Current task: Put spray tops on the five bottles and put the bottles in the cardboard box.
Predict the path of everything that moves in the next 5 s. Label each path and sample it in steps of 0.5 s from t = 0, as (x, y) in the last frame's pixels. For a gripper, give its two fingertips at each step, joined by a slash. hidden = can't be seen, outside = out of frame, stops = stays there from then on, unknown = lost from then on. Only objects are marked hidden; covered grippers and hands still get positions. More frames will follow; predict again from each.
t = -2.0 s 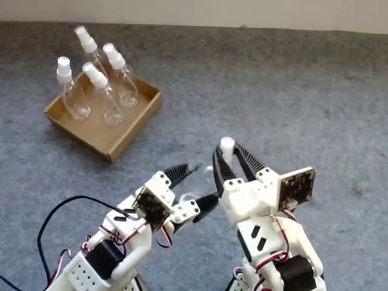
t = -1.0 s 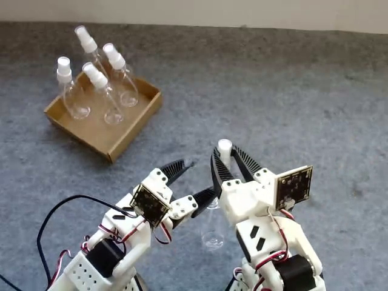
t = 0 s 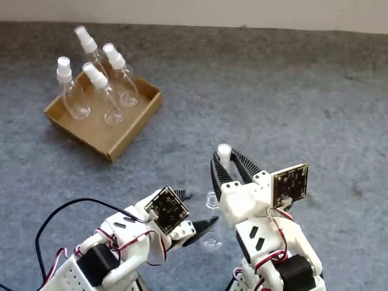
clear plastic bottle: (212, 222) (213, 223) (227, 228) (227, 228) (225, 226) (223, 224) stops
left gripper: (192, 195)/(218, 216) (196, 211)/(221, 233) (210, 207)/(232, 230) (212, 205)/(233, 229) (209, 202)/(231, 224) (204, 199)/(229, 220) (205, 193)/(229, 214) (195, 187)/(222, 207) (183, 182)/(212, 200) (170, 176)/(203, 194) (169, 189)/(200, 208)

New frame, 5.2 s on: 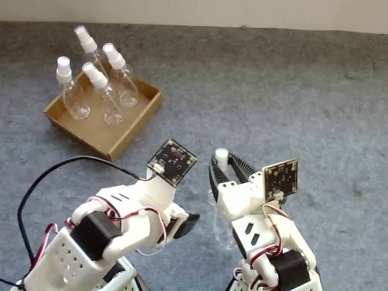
clear plastic bottle: (222, 222) (222, 222) (222, 222) (222, 222) (222, 220) (221, 216) (218, 208) (216, 198) stops
left gripper: (170, 196)/(199, 216) (179, 192)/(207, 212) (192, 196)/(226, 224) (196, 201)/(239, 236) (205, 204)/(238, 231) (208, 200)/(232, 219) (204, 192)/(229, 211) (201, 181)/(224, 200) (201, 179)/(225, 199) (201, 177)/(225, 197) (202, 176)/(229, 205)
right gripper: (213, 156)/(229, 154) (213, 156)/(229, 154) (213, 156)/(229, 154) (213, 156)/(229, 154) (213, 156)/(229, 154) (213, 156)/(229, 154) (213, 156)/(229, 154) (212, 157)/(230, 155) (214, 161)/(232, 156) (216, 165)/(234, 158) (216, 165)/(234, 158)

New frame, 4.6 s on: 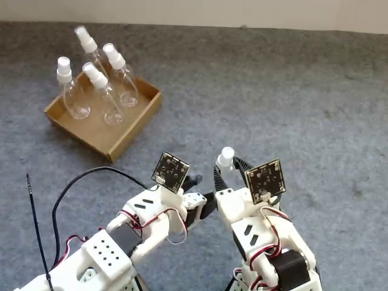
clear plastic bottle: (215, 196) (215, 196) (215, 196) (216, 196) (219, 190) (227, 172) (236, 153) stops
white spray top with tube: (224, 162) (224, 162) (224, 162) (224, 163) (224, 160) (225, 141) (225, 122) (225, 122) hidden hidden hidden
left gripper: (201, 177)/(225, 197) (202, 176)/(230, 206) (202, 176)/(234, 214) (198, 178)/(233, 210) (200, 176)/(233, 201) (203, 169)/(231, 186) (206, 162)/(230, 170) (204, 141)/(230, 150) (209, 133)/(247, 139) (216, 132)/(259, 136) (220, 140)/(256, 142)
right gripper: (216, 165)/(234, 158) (216, 165)/(234, 158) (216, 165)/(234, 158) (216, 167)/(234, 159) (216, 169)/(234, 161) (216, 169)/(234, 162) (216, 169)/(233, 162) (261, 149)/(281, 148) (261, 151)/(281, 150) stops

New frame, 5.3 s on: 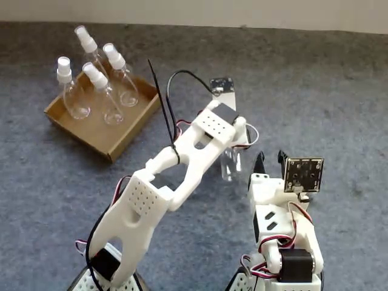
clear plastic bottle: (231, 155) (211, 160) (193, 162) (185, 156) (174, 158) (168, 147) (155, 142) (143, 141) (145, 146) (146, 152) (139, 150)
left gripper: (217, 141)/(246, 143) (199, 149)/(223, 158) (183, 155)/(204, 169) (174, 149)/(198, 162) (165, 151)/(190, 165) (159, 137)/(190, 151) (145, 135)/(180, 147) (130, 136)/(168, 146) (135, 138)/(168, 147) (137, 142)/(170, 151) (130, 141)/(163, 149)
right gripper: (261, 152)/(281, 151) (261, 152)/(281, 151) (261, 152)/(281, 151) (261, 152)/(281, 151) (261, 152)/(281, 151) (261, 152)/(281, 151) (260, 155)/(280, 154) (256, 156)/(277, 155) (240, 137)/(263, 137) (217, 119)/(239, 121) (210, 112)/(231, 116)

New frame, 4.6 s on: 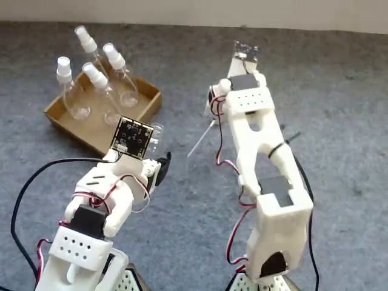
clear plastic bottle: (146, 153) (138, 150) (144, 152) (153, 156) (163, 160) (183, 165) (203, 175) (214, 186) (212, 191) (214, 193) (219, 198)
white spray top with tube: (215, 119) (215, 119) (224, 110) (235, 98) (246, 87) (269, 63) (303, 99) (313, 153) (298, 139) (290, 116) (269, 113)
left gripper: (138, 142)/(170, 152) (129, 141)/(161, 148) (135, 142)/(168, 149) (146, 144)/(178, 153) (156, 145)/(188, 156) (179, 149)/(210, 161) (203, 155)/(232, 173) (216, 166)/(243, 187) (214, 172)/(241, 192) (215, 175)/(242, 196) (221, 181)/(247, 202)
right gripper: (212, 115)/(233, 118) (209, 111)/(230, 116) (218, 99)/(238, 104) (230, 86)/(248, 89) (242, 72)/(259, 74) (262, 46)/(283, 48) (292, 81)/(320, 84) (304, 137)/(332, 140) (290, 124)/(315, 127) (284, 101)/(307, 105) (263, 100)/(283, 103)

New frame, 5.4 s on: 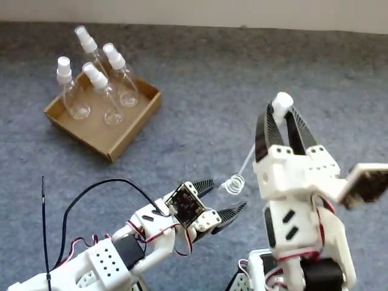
clear plastic bottle: (219, 198) (219, 198) (219, 198) (218, 197) (213, 189) (207, 181) (202, 173) (176, 156) (109, 124) (96, 112) (96, 105)
white spray top with tube: (276, 116) (280, 119) (279, 116) (265, 125) (243, 147) (229, 147) (216, 147) (185, 130) (113, 94) (96, 82) (93, 75)
left gripper: (221, 181)/(247, 202) (221, 180)/(247, 201) (221, 180)/(247, 201) (220, 178)/(246, 200) (215, 170)/(242, 192) (207, 162)/(234, 182) (199, 154)/(227, 173) (170, 139)/(203, 149) (97, 110)/(136, 112) (80, 99)/(119, 99) (79, 93)/(114, 93)
right gripper: (270, 103)/(291, 106) (273, 105)/(295, 109) (273, 102)/(295, 107) (258, 114)/(277, 117) (237, 140)/(258, 140) (231, 148)/(249, 145) (225, 155)/(241, 150) (221, 159)/(236, 153) (215, 164)/(229, 158) (214, 166)/(228, 161) (215, 167)/(229, 162)

